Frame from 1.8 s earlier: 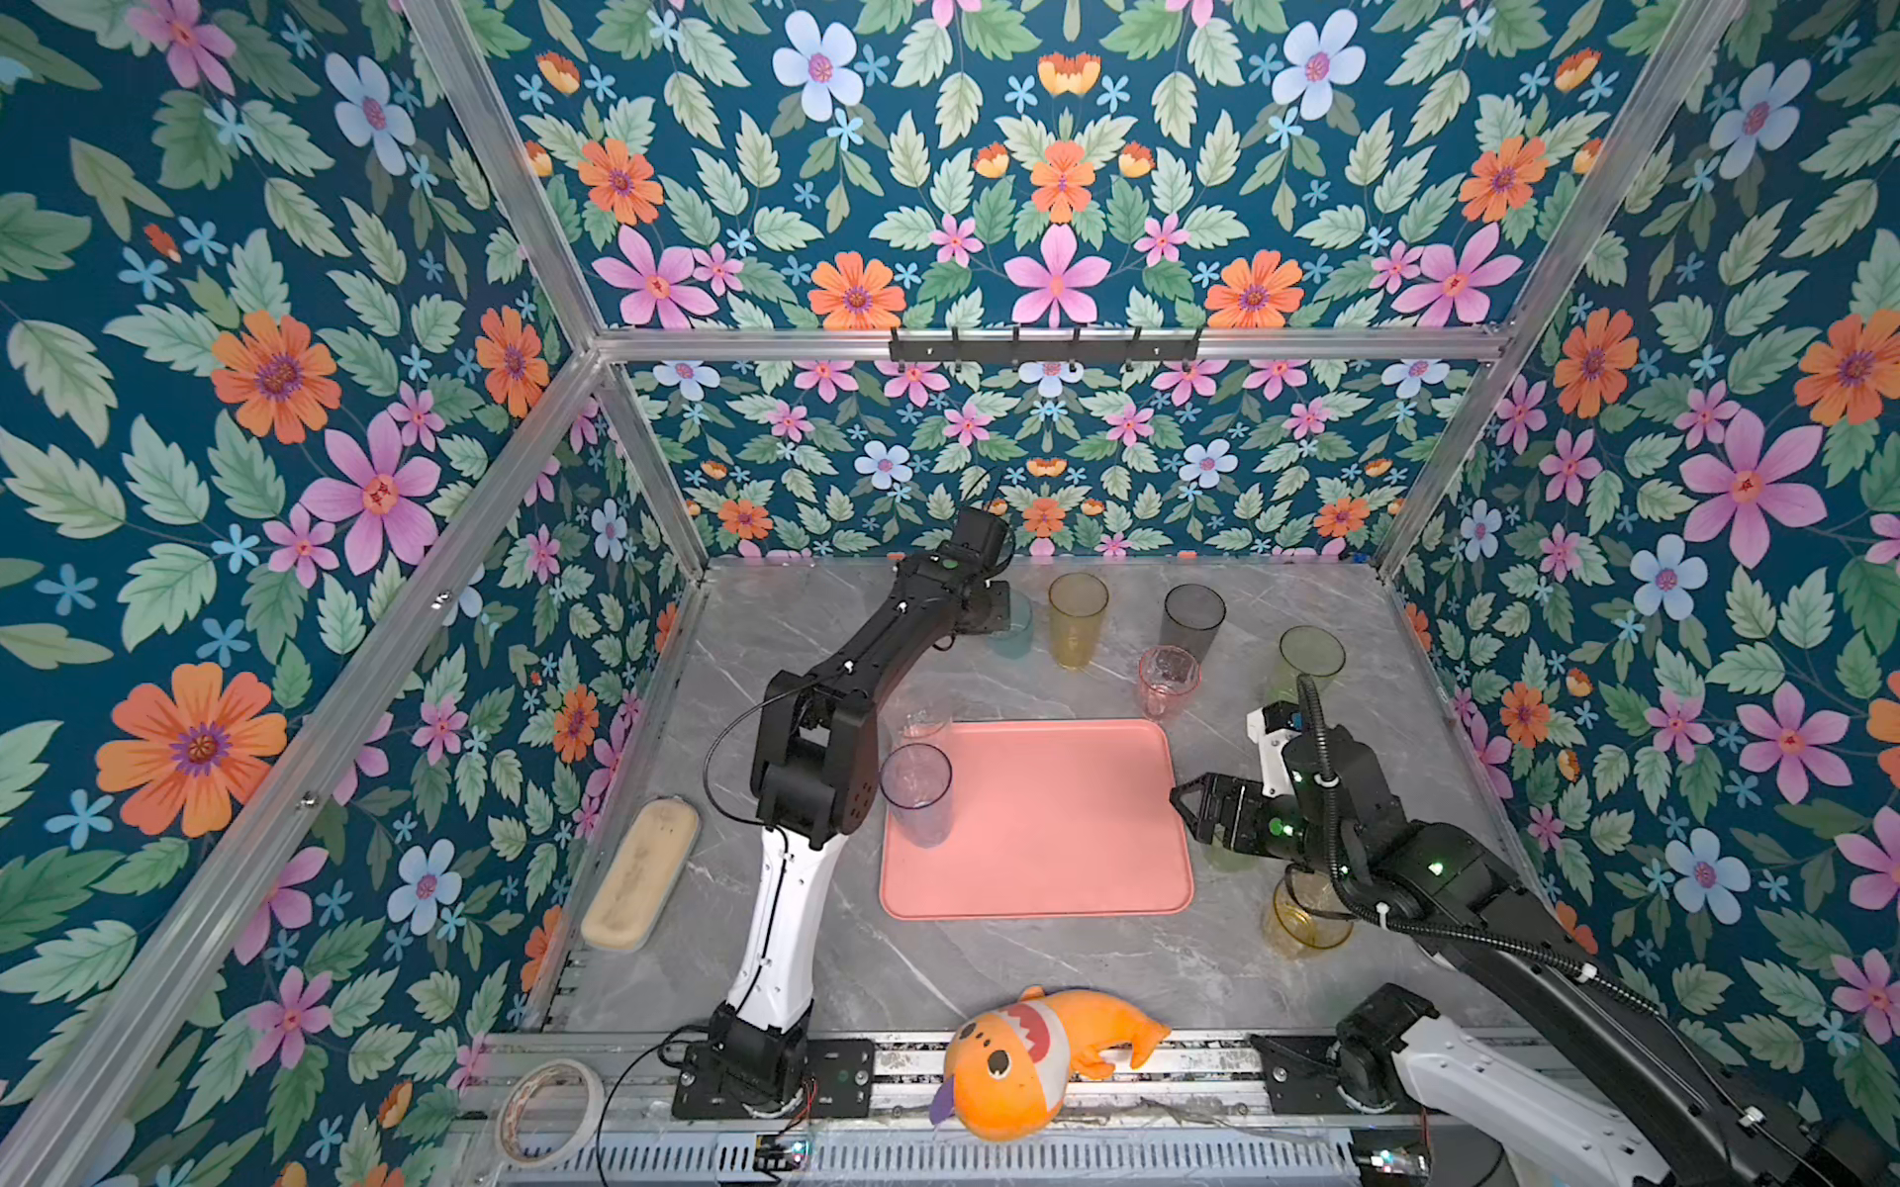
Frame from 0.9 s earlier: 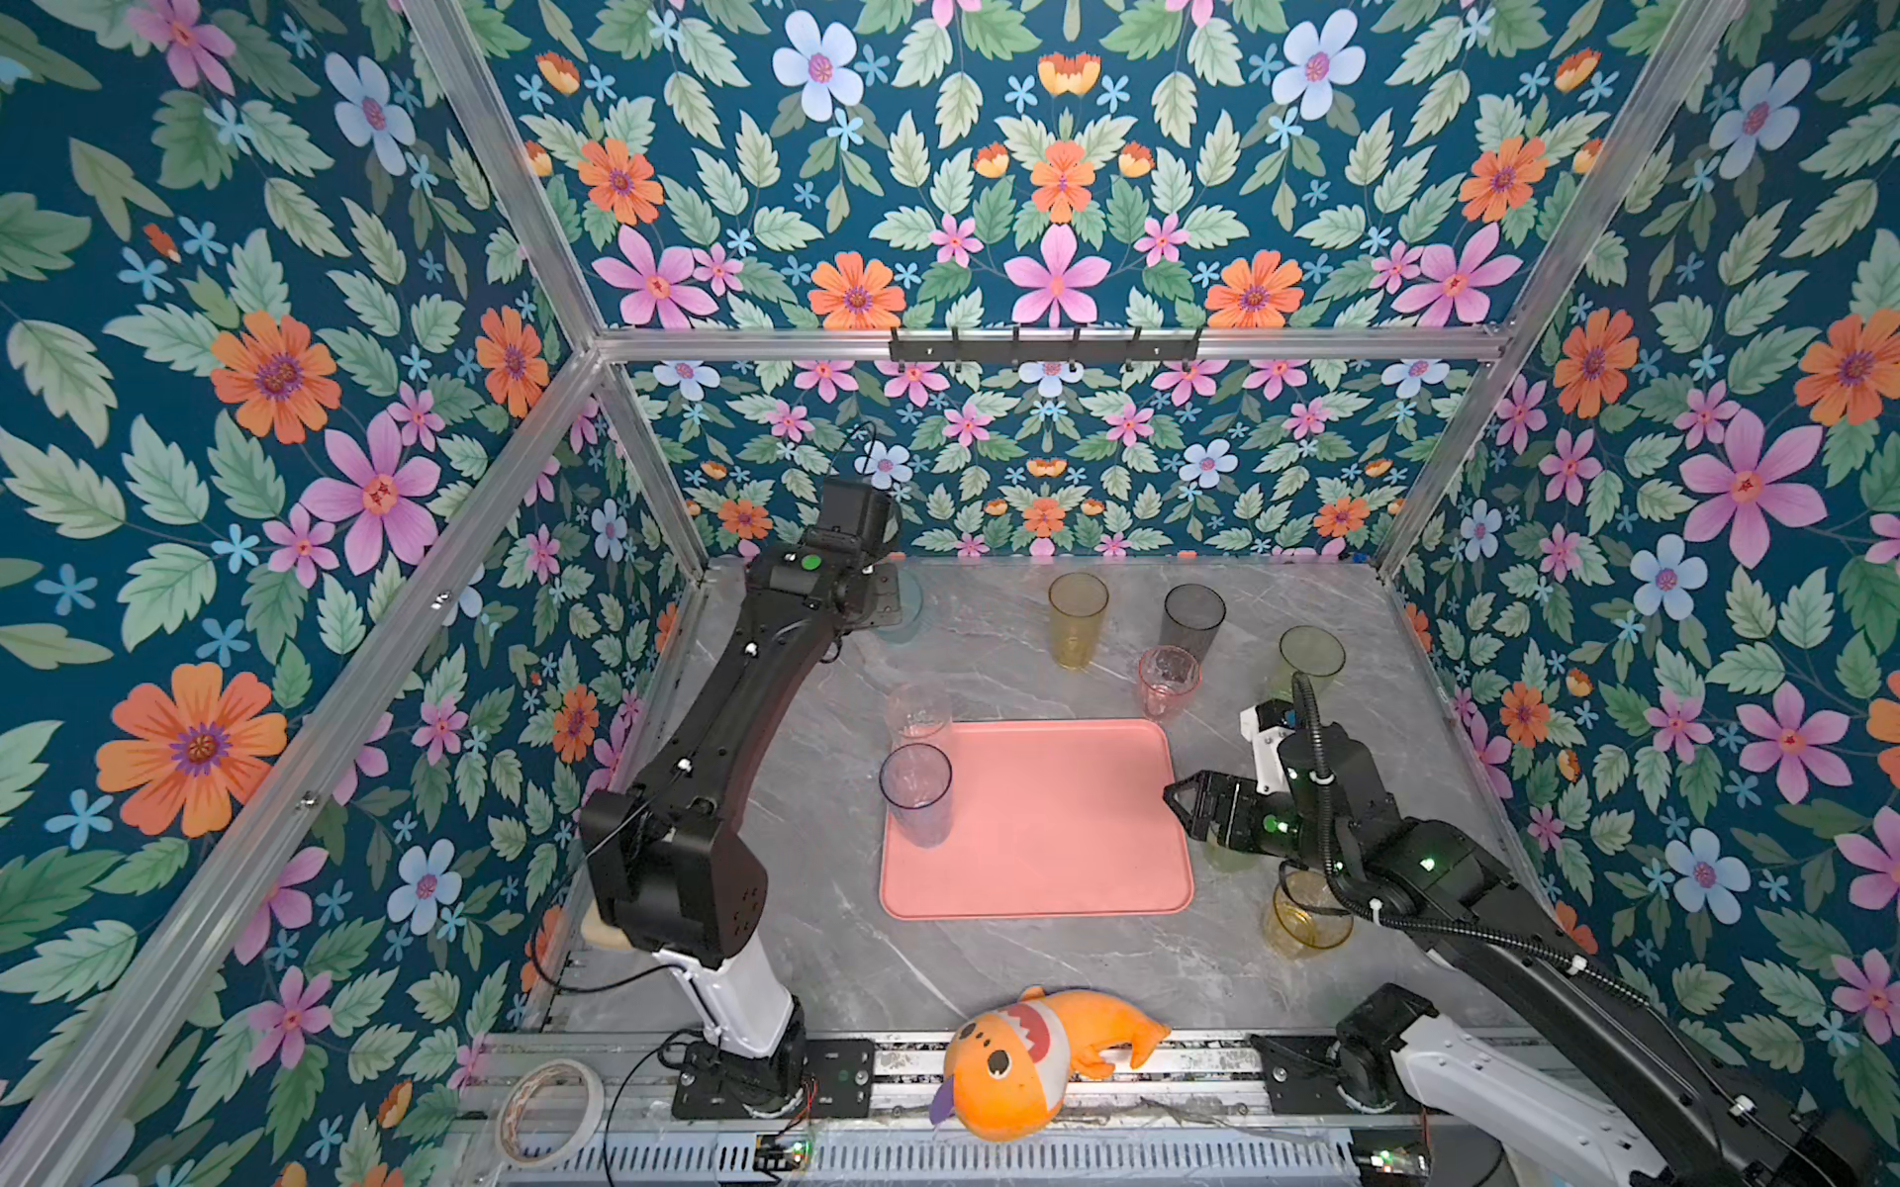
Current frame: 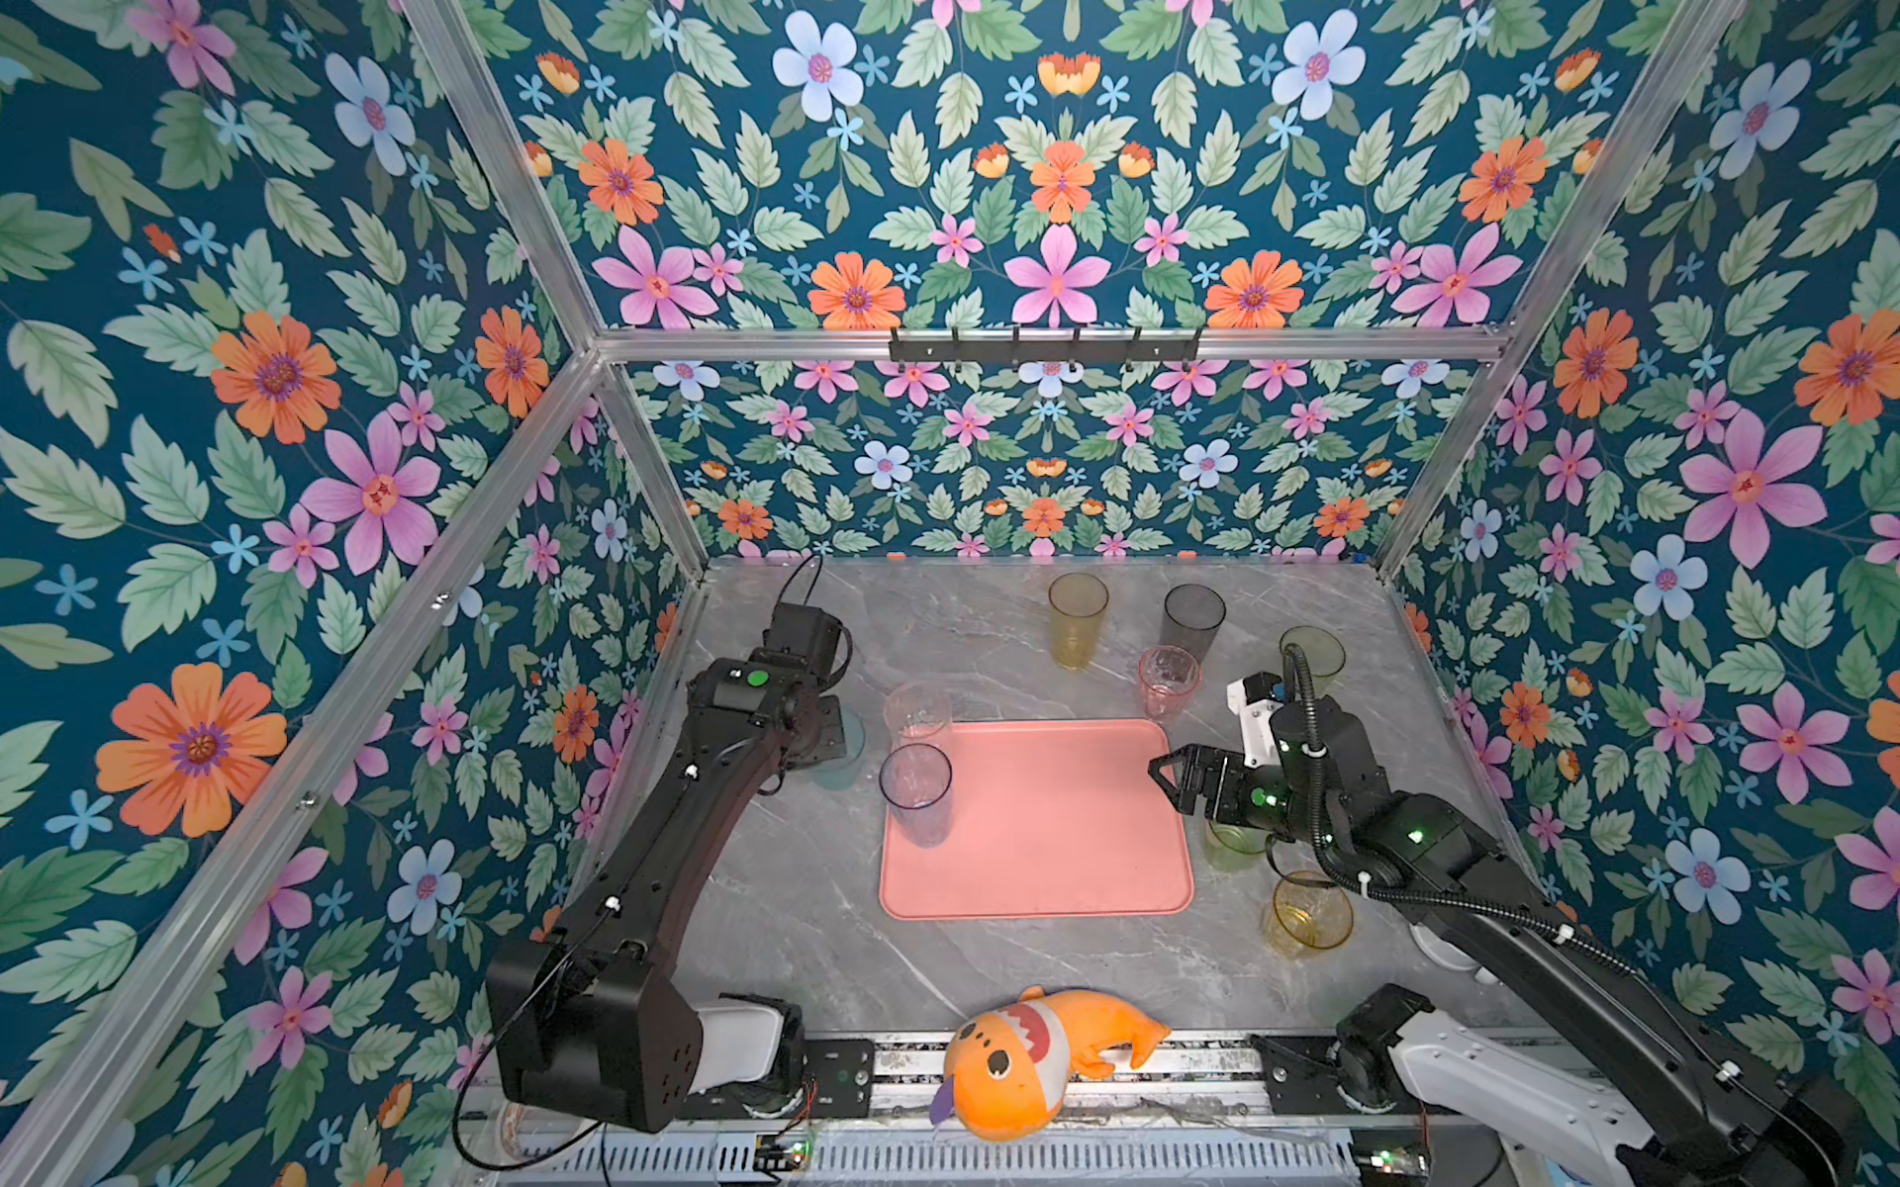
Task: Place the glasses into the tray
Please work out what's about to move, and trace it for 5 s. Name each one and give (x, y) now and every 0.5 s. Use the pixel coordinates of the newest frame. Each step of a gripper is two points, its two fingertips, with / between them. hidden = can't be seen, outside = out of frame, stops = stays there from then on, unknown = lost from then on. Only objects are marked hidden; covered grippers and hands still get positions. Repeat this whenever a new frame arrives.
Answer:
teal glass: (837, 745) (825, 810) (834, 834) (864, 843) (893, 852) (907, 856) stops
robot's left gripper: (800, 747)/(802, 747) (790, 809)/(793, 809) (798, 837)/(800, 836) (835, 858)/(837, 858) (858, 851)/(861, 851) (877, 854)/(880, 854) (877, 857)/(879, 857) (877, 862)/(885, 861) (874, 844)/(896, 843) (876, 787)/(906, 784) (868, 738)/(903, 734)
robot's right gripper: (1150, 767)/(1208, 778) (1135, 762)/(1192, 773) (1125, 760)/(1181, 771) (1123, 760)/(1179, 772) (1125, 765)/(1180, 777) (1125, 767)/(1179, 779) (1121, 771)/(1175, 784) (1120, 771)/(1173, 784) (1120, 771)/(1173, 784) (1123, 752)/(1178, 764) (1130, 675)/(1191, 679)

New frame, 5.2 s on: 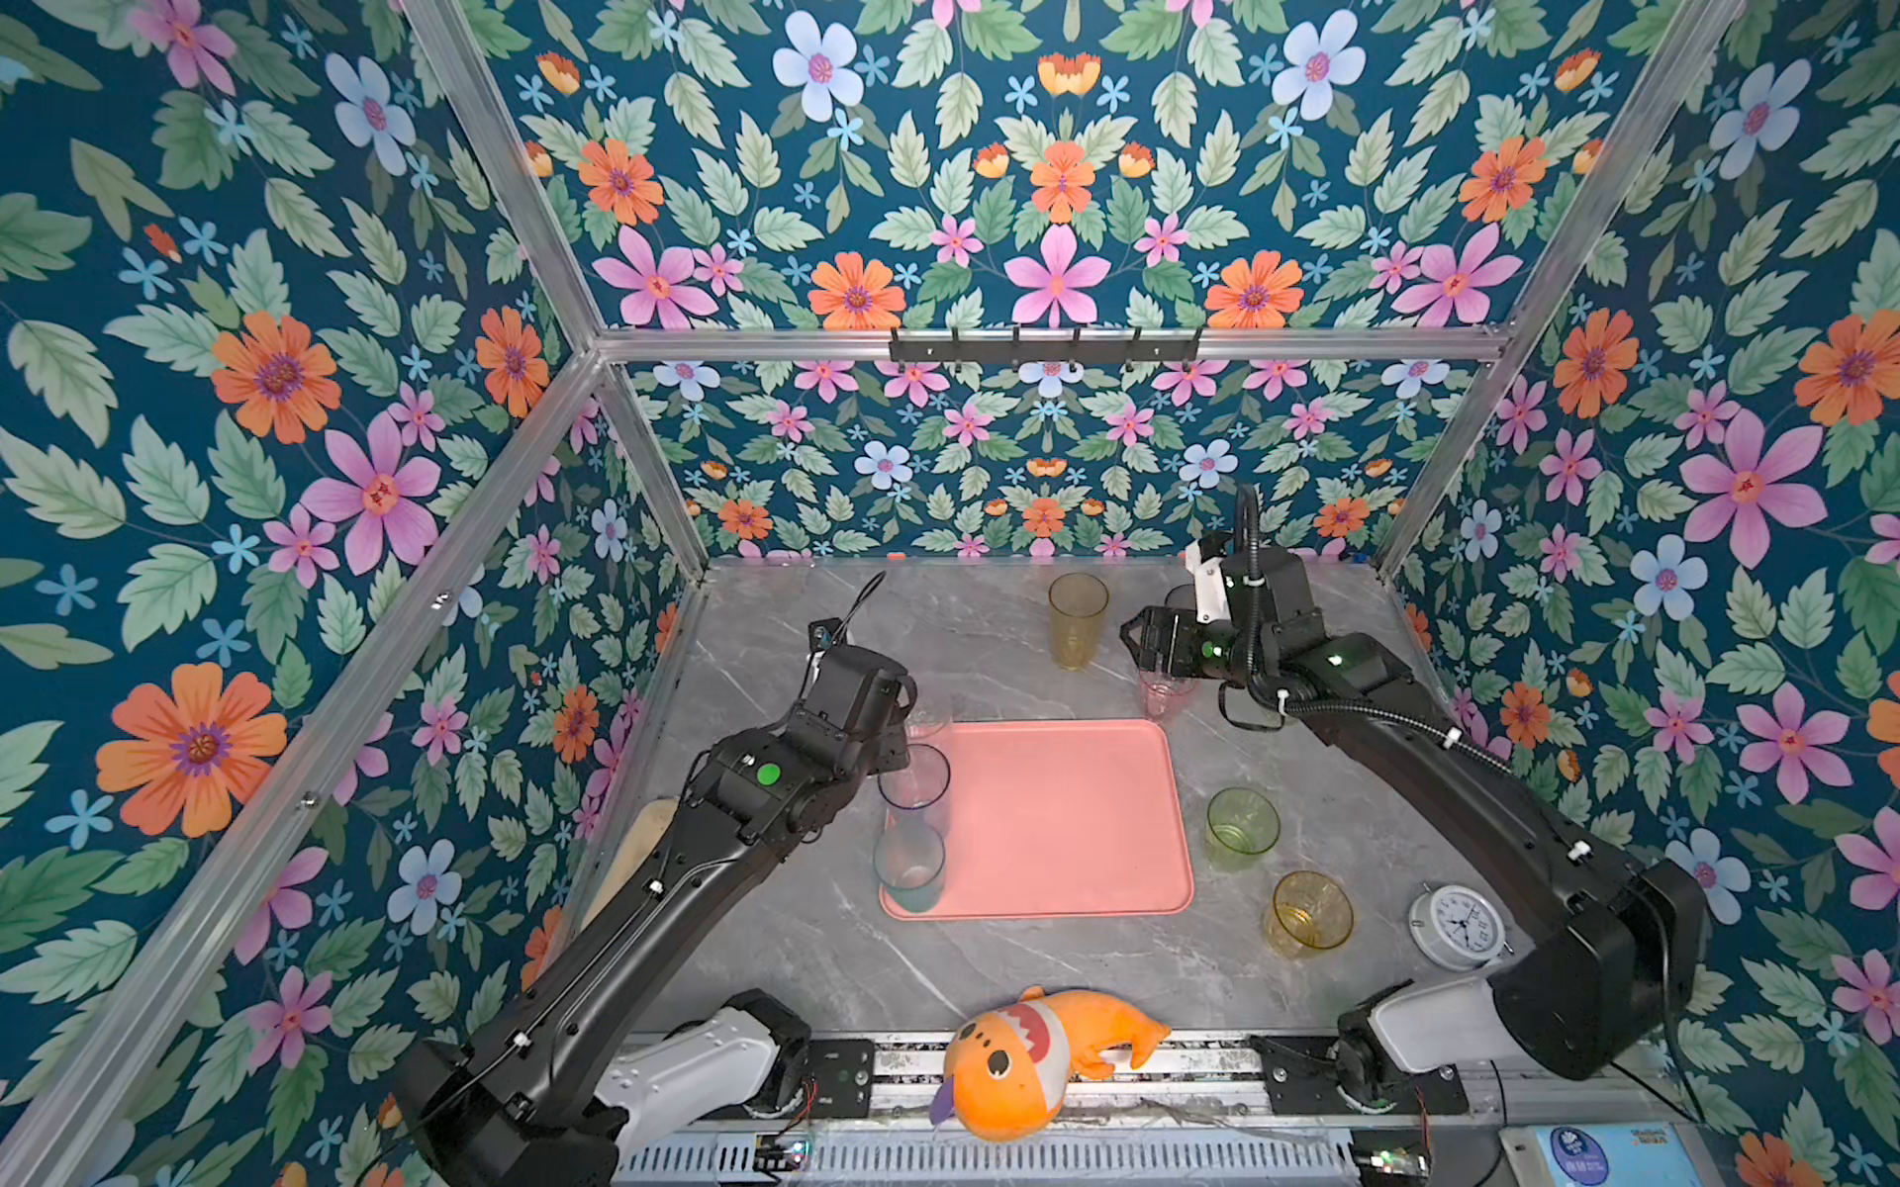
tall amber glass: (1075, 617) (1075, 617) (1075, 617) (1075, 617) (1075, 617) (1073, 617) (1070, 614) (1069, 611) (1054, 659) (1049, 692) (1045, 721)
robot's left gripper: (851, 723)/(888, 716) (831, 715)/(866, 706) (821, 718)/(872, 706) (788, 705)/(866, 690) (784, 705)/(874, 691) (782, 712)/(872, 699) (786, 720)/(874, 708) stops
robot's right gripper: (1125, 629)/(1186, 635) (1097, 602)/(1156, 605) (1083, 587)/(1135, 588) (1084, 588)/(1130, 590) (1088, 596)/(1124, 598) (1092, 593)/(1112, 594) (1101, 601)/(1105, 601) (1107, 584)/(1112, 584) (1088, 639)/(1093, 638) (1081, 689)/(1085, 688) (1078, 706)/(1083, 704)

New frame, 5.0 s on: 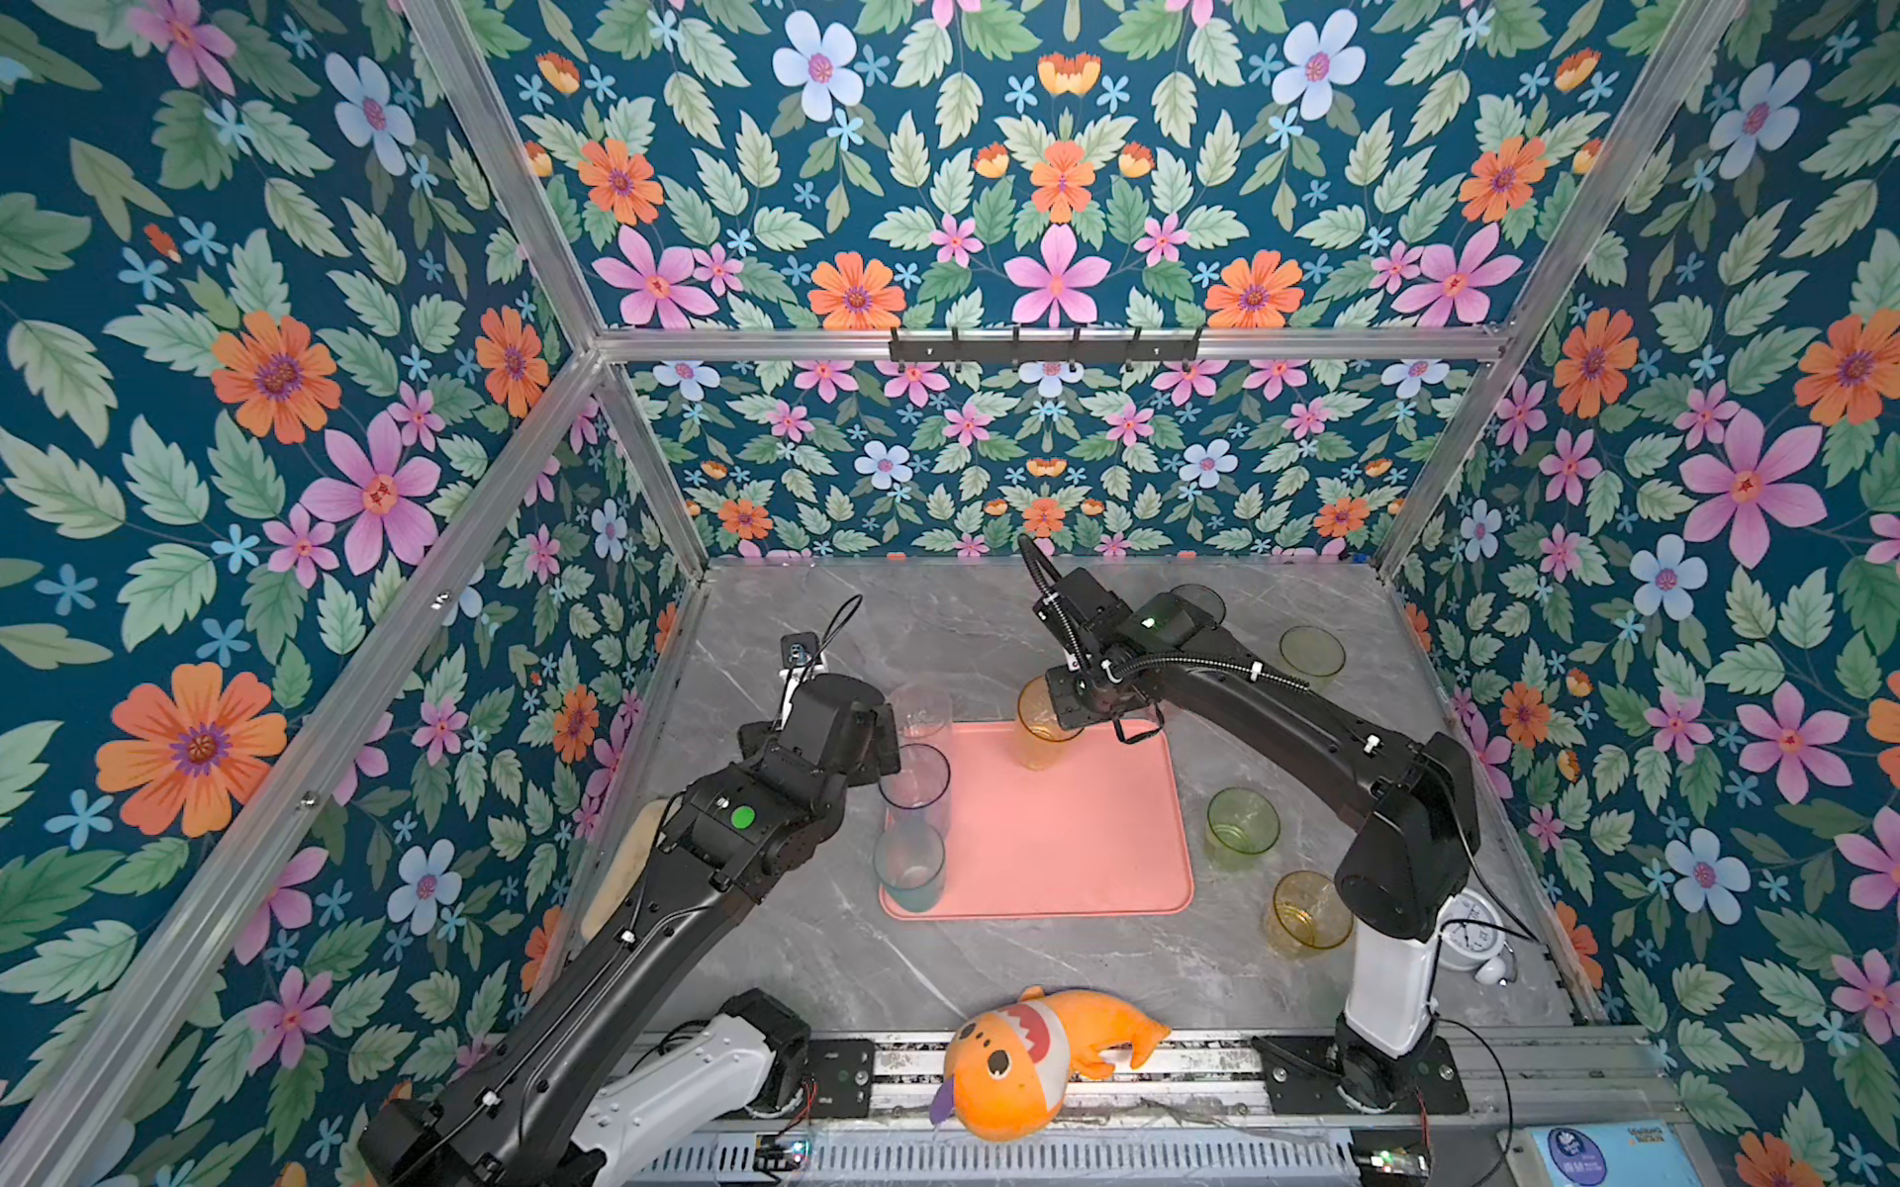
robot's left gripper: (788, 729)/(875, 715) (786, 733)/(873, 719) (788, 734)/(875, 721) (786, 735)/(873, 721) (787, 737)/(872, 723) (782, 744)/(868, 731) (779, 745)/(865, 732) (778, 745)/(865, 731) (767, 728)/(856, 713) (754, 726)/(841, 710) (748, 707)/(833, 690)
robot's right gripper: (1078, 706)/(1083, 704) (1068, 711)/(1073, 710) (1066, 712)/(1070, 710) (1062, 712)/(1066, 711) (1057, 709)/(1076, 705) (1053, 704)/(1077, 699) (1054, 679)/(1081, 673) (1076, 629)/(1113, 620) (1166, 594)/(1208, 592) (1227, 594)/(1267, 599) (1230, 602)/(1266, 610)

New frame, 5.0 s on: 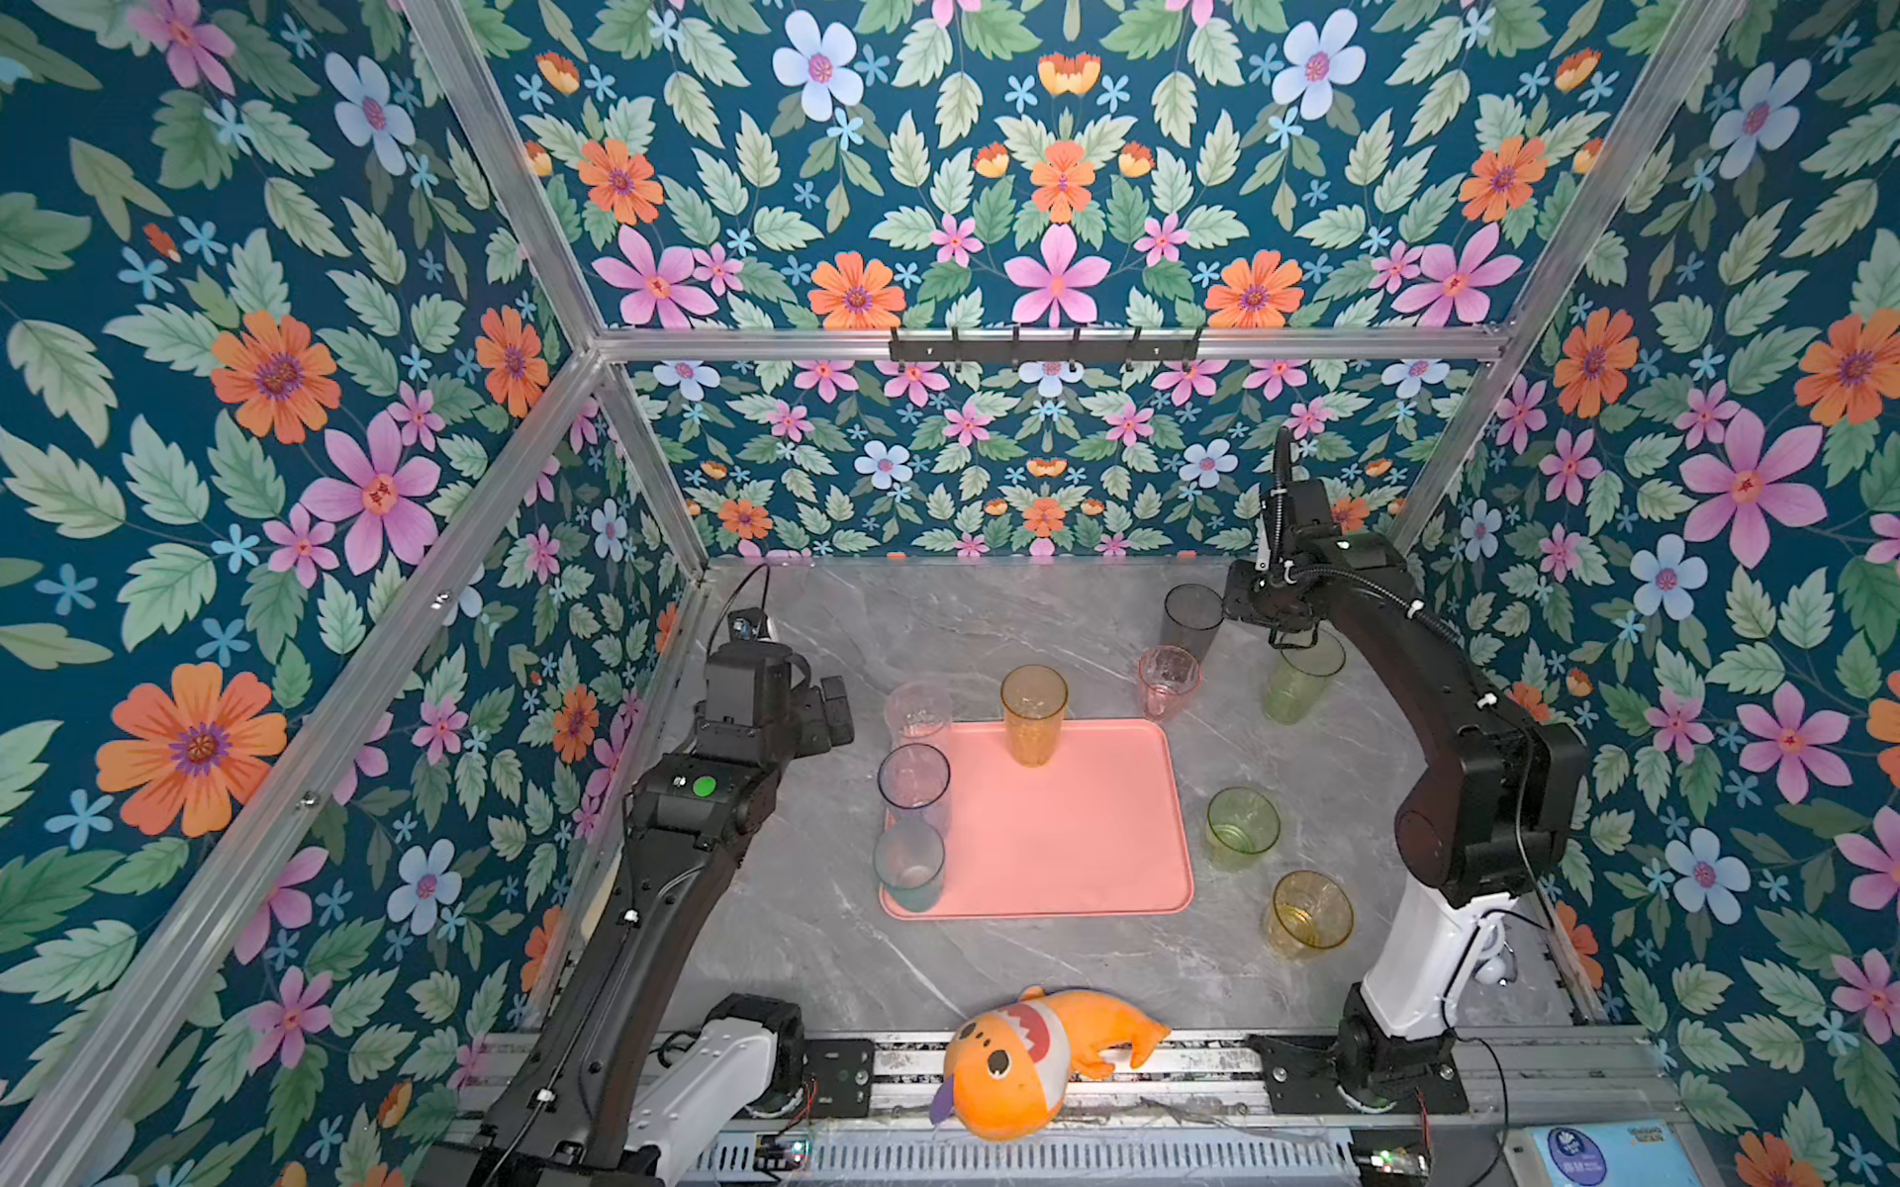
dark grey glass: (1191, 626) (1191, 626) (1191, 626) (1191, 626) (1187, 626) (1184, 626) (1191, 602) (1199, 567) (1186, 623) (1172, 680) (1137, 739)
robot's left gripper: (751, 706)/(834, 690) (752, 701)/(836, 686) (757, 707)/(840, 692) (755, 715)/(838, 700) (756, 723)/(838, 707) (754, 732)/(836, 715) stops
robot's right gripper: (1229, 603)/(1265, 611) (1219, 600)/(1253, 607) (1213, 607)/(1241, 613) (1216, 616)/(1228, 619) (1217, 615)/(1225, 617) (1221, 618)/(1225, 619) (1232, 593)/(1235, 594) (1245, 559)/(1249, 559) (1235, 604)/(1240, 604) (1218, 661)/(1223, 661) (1187, 741)/(1192, 740)

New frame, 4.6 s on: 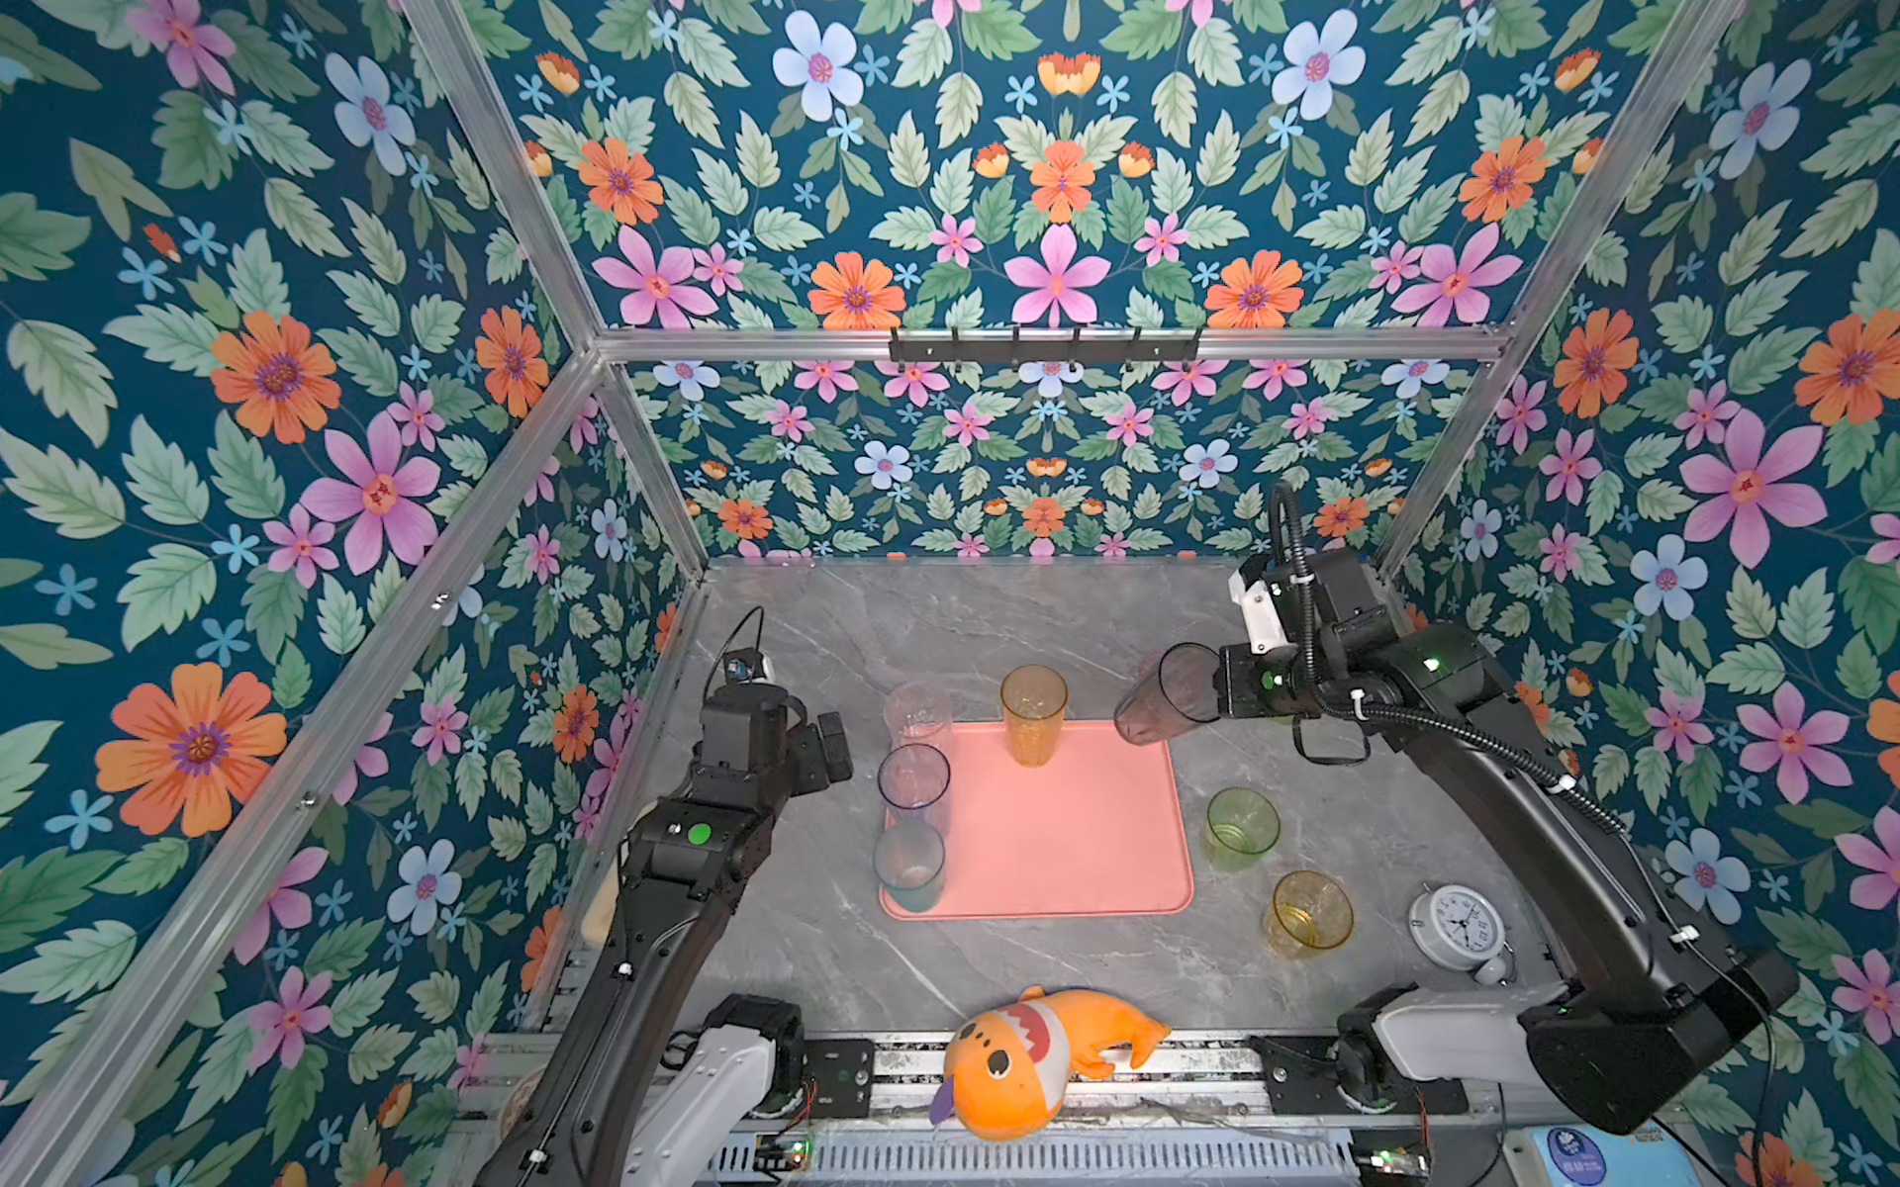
dark grey glass: (1170, 691) (1128, 751) (1091, 797) (1068, 791) (1051, 789) stops
robot's right gripper: (1216, 680)/(1220, 680) (1173, 751)/(1178, 750) (1124, 777)/(1129, 776) (1100, 769)/(1104, 768) (1084, 766)/(1088, 764) (1076, 765)/(1080, 764) (1073, 758)/(1077, 757) (1073, 759)/(1077, 758) (1071, 761)/(1075, 759) (1068, 763)/(1077, 760) (1056, 751)/(1082, 742)

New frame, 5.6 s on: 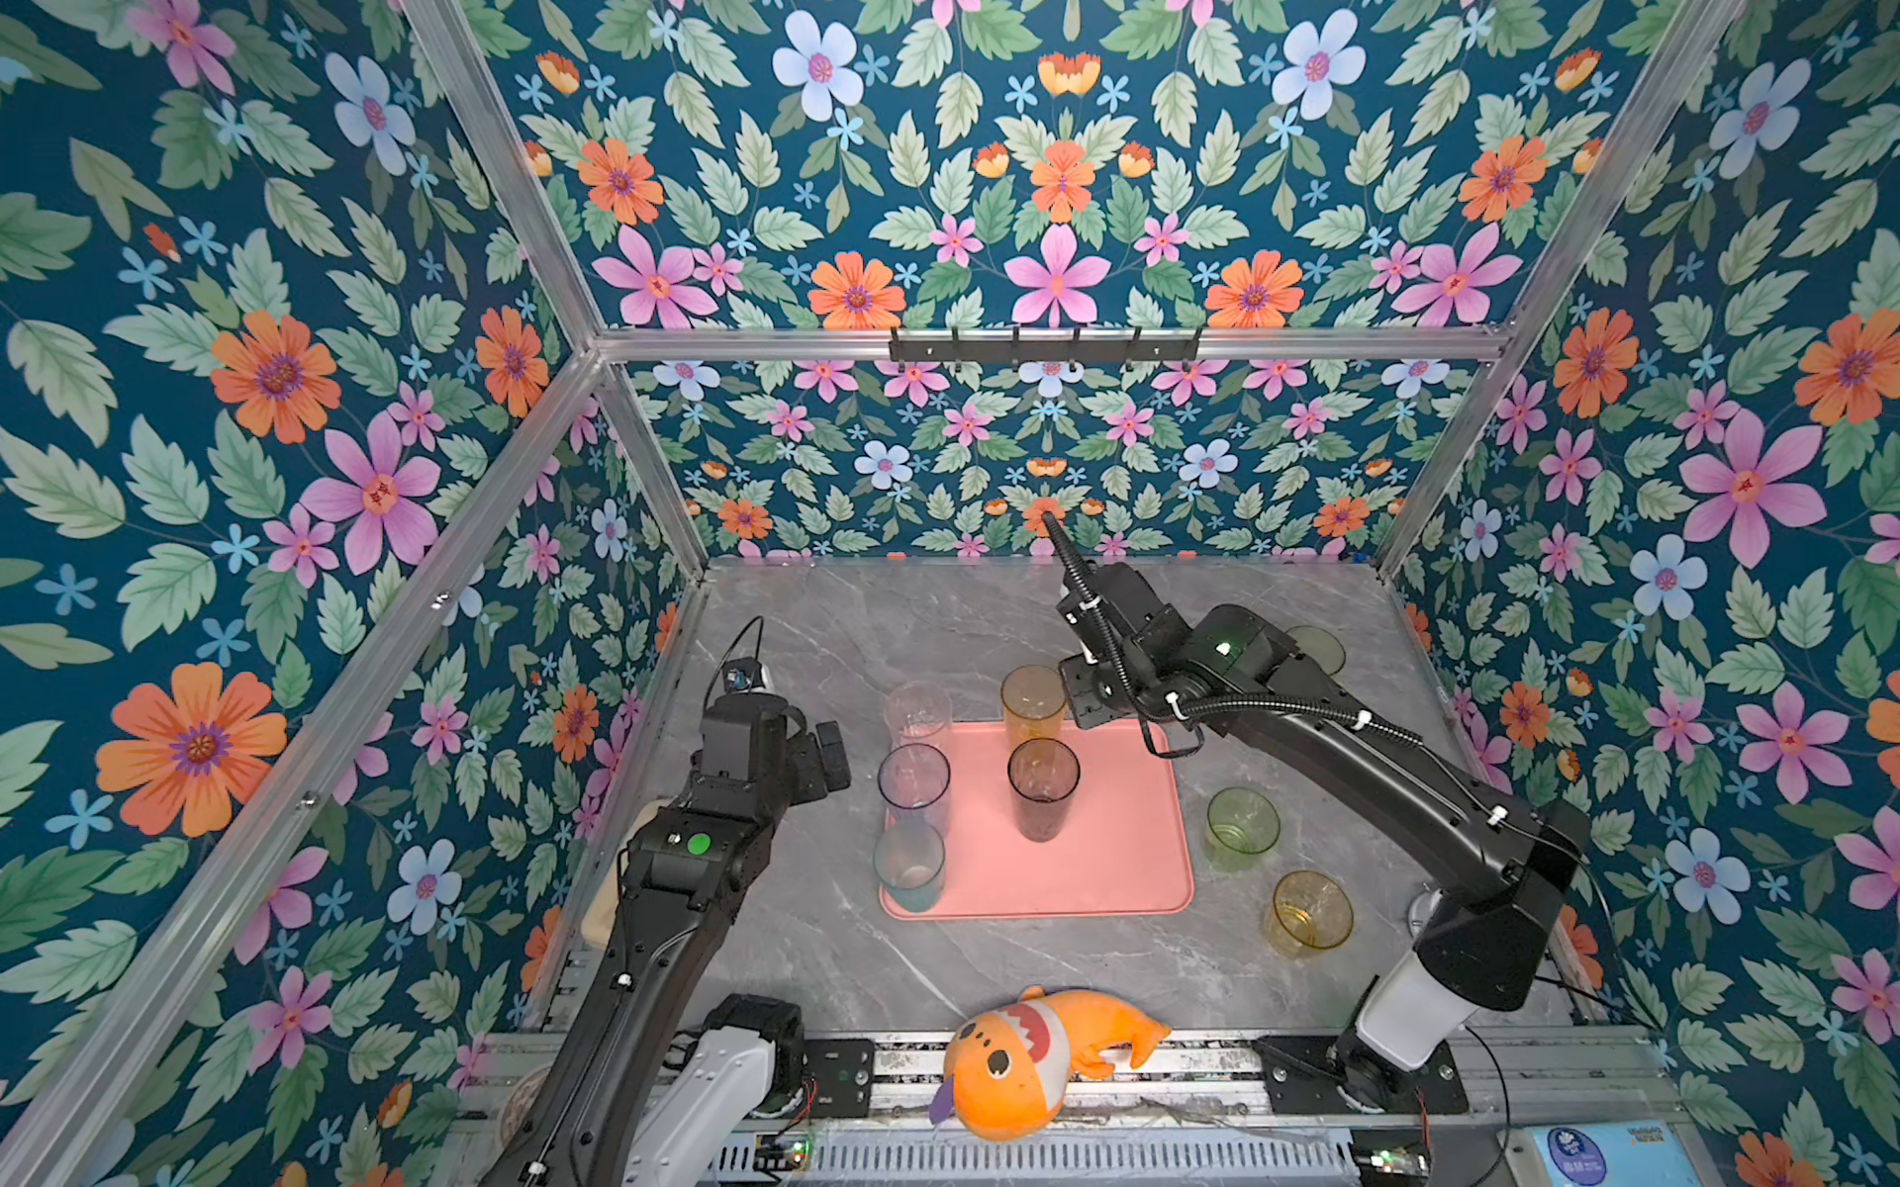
robot's right gripper: (1072, 685)/(1107, 673) (1195, 620)/(1242, 619) (1289, 614)/(1341, 626) (1333, 629)/(1380, 649) (1337, 639)/(1380, 660) (1327, 642)/(1368, 663) (1325, 653)/(1361, 672) (1327, 659)/(1357, 674) (1330, 667)/(1347, 676) (1334, 667)/(1339, 670) (1333, 643)/(1338, 645)

